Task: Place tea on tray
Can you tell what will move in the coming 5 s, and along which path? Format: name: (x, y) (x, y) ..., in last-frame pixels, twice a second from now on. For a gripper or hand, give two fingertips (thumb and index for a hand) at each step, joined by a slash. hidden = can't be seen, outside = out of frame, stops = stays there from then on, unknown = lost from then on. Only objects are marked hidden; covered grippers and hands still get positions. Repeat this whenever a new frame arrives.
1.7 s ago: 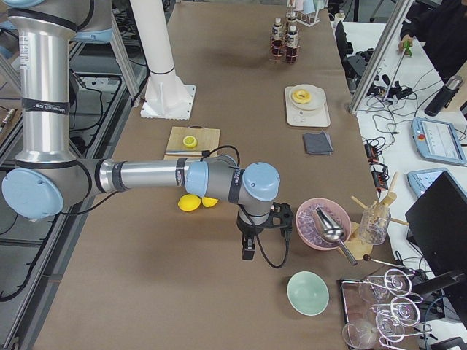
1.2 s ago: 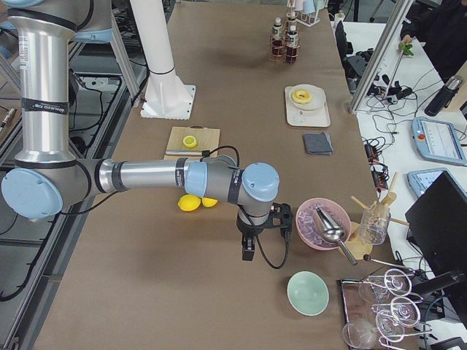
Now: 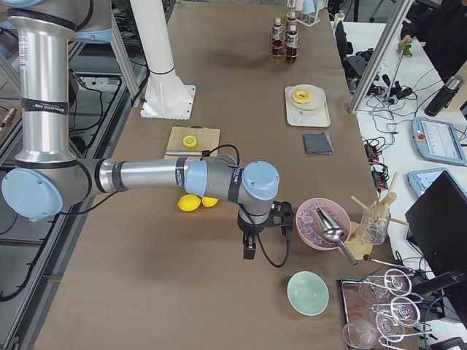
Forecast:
human hand: (408, 44)/(401, 50) (402, 51)/(395, 57) (397, 58)/(389, 63) (393, 62)/(385, 67) outside outside outside outside outside outside outside
robot's left gripper: outside outside outside outside outside outside outside outside outside outside/(265, 5) (267, 9)/(265, 16)

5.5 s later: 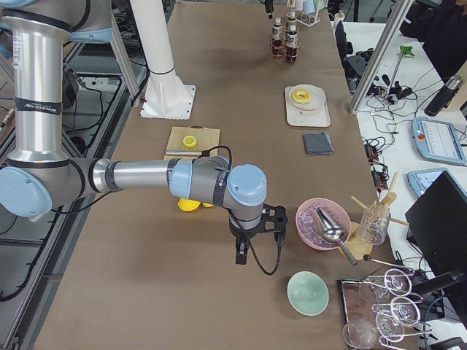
dark tea bottle with white cap: (277, 38) (277, 38) (277, 38) (277, 38) (277, 37) (277, 31) (274, 23) (271, 15) (266, 19) (259, 35) (253, 55)
human hand: outside outside (427, 10)/(423, 4) (419, 19)/(415, 18) (407, 32)/(402, 36) (405, 34)/(399, 39) (402, 35)/(397, 40) (400, 36)/(395, 42) stops
robot's left gripper: (272, 11)/(270, 18) (277, 12)/(276, 19) (278, 15)/(276, 23) (278, 17)/(276, 24) (277, 20)/(276, 22) (278, 14)/(277, 17) (281, 3)/(280, 6) outside outside/(263, 2) (259, 17)/(258, 20) (253, 40)/(252, 43)
robot's right gripper: (244, 230)/(242, 258) (243, 230)/(240, 259) (243, 231)/(240, 260) (242, 232)/(239, 260) (242, 233)/(238, 261) (240, 234)/(236, 263) (237, 235)/(233, 264) (234, 236)/(229, 265) stops

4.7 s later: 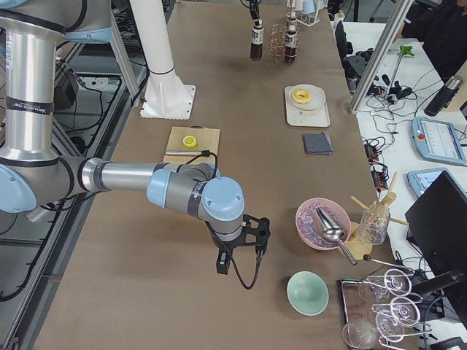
dark tea bottle with white cap: (257, 42) (251, 63) (247, 79) (246, 86) stops
human hand: (399, 36)/(393, 42) (399, 36)/(393, 42) (399, 38)/(393, 43) (399, 40)/(393, 46) outside outside outside outside outside (408, 42)/(400, 49) (411, 47)/(402, 53)
robot's left gripper: (257, 23)/(256, 26) (250, 49)/(250, 53) (245, 63)/(245, 66) (245, 71)/(244, 75) (245, 72)/(244, 76) (245, 72)/(244, 76) (245, 71)/(244, 76) (244, 65)/(242, 75) (249, 53)/(246, 62) (256, 47)/(250, 56) (262, 43)/(257, 50)

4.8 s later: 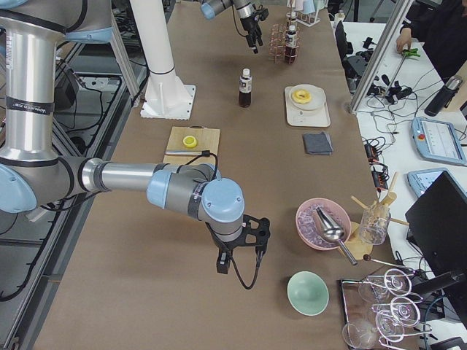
human hand: (409, 46)/(400, 52) (415, 49)/(406, 55) (419, 50)/(409, 56) (416, 47)/(407, 54) (409, 43)/(401, 50) (405, 42)/(398, 49) (404, 44)/(397, 51) stops
robot's left gripper: (261, 46)/(256, 53) (263, 29)/(257, 37) (266, 3)/(259, 10) outside outside outside stops
robot's right gripper: (232, 236)/(227, 265) (236, 233)/(230, 262) (242, 226)/(239, 255) (267, 195)/(270, 220) (281, 146)/(286, 166) (275, 106)/(278, 122) (263, 78)/(264, 92) (253, 67)/(253, 79) (248, 67)/(248, 78) stops

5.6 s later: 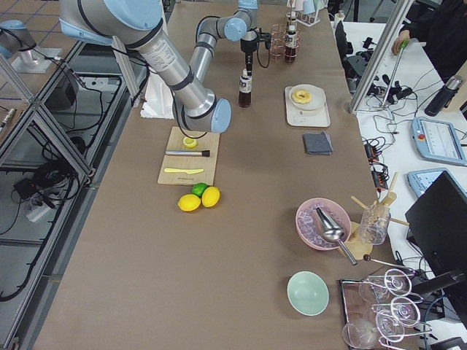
dark tea bottle with white cap: (245, 89) (245, 89) (245, 89) (245, 89) (245, 89) (250, 87) (260, 82) (283, 90) (309, 100) stops
human hand: (404, 45)/(396, 53) (404, 45)/(396, 53) (404, 45)/(396, 53) (404, 45)/(396, 53) (404, 45)/(396, 53) (404, 44)/(396, 52) (404, 43)/(395, 51) (405, 40)/(395, 48) (407, 37)/(396, 45) (420, 20)/(413, 20) (428, 11)/(423, 9)
robot's right gripper: (249, 71)/(249, 76) (250, 70)/(250, 77) (249, 70)/(249, 77) (248, 71)/(247, 77) (248, 71)/(247, 77) (249, 70)/(248, 74) (262, 62)/(261, 66) (290, 70)/(290, 74) (316, 81)/(316, 85) (319, 83)/(319, 88) (313, 84)/(313, 88)

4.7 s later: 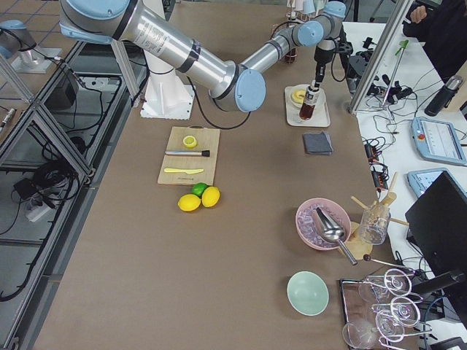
human hand: (425, 14)/(420, 11) (430, 10)/(426, 7) (436, 5)/(432, 4) (440, 2)/(436, 1) (441, 3)/(437, 1) (441, 3)/(440, 1) (443, 4)/(446, 1) (445, 5)/(451, 1) (447, 7)/(454, 2) (441, 14)/(445, 10) (424, 26)/(420, 28)
robot's right gripper: (316, 83)/(316, 87) (313, 84)/(314, 88) (315, 86)/(315, 90) (316, 87)/(316, 91) (315, 78)/(316, 88) (300, 61)/(300, 72) (276, 97)/(278, 107) (272, 143)/(280, 155) (265, 197)/(277, 218) (251, 232)/(261, 259) (250, 237)/(258, 264)

